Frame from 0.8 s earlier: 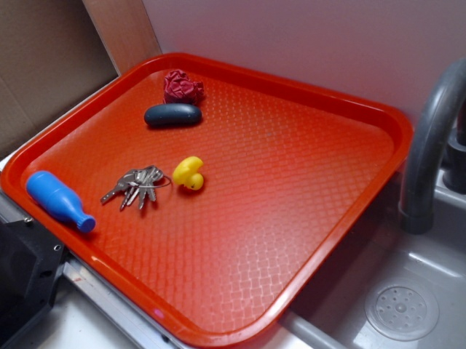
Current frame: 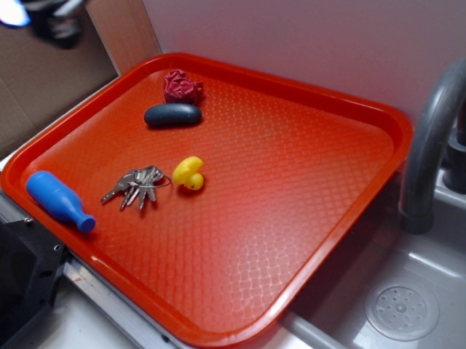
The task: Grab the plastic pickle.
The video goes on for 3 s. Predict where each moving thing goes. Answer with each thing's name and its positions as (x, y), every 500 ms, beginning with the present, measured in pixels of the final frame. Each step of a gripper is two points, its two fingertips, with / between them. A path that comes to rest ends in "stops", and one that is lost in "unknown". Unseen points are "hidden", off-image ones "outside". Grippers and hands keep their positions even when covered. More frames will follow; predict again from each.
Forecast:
dark green plastic pickle: (173, 115) (173, 115) (172, 117) (171, 122) (170, 124) (128, 90) (103, 70)
crumpled red paper: (182, 89) (182, 89) (186, 89) (193, 89) (200, 89) stops
robot's right gripper: outside/(38, 30) (128, 63)/(157, 73) (165, 98)/(184, 123) (170, 98)/(190, 126) (181, 105)/(196, 128) (168, 103)/(182, 118) (103, 32)/(127, 41)

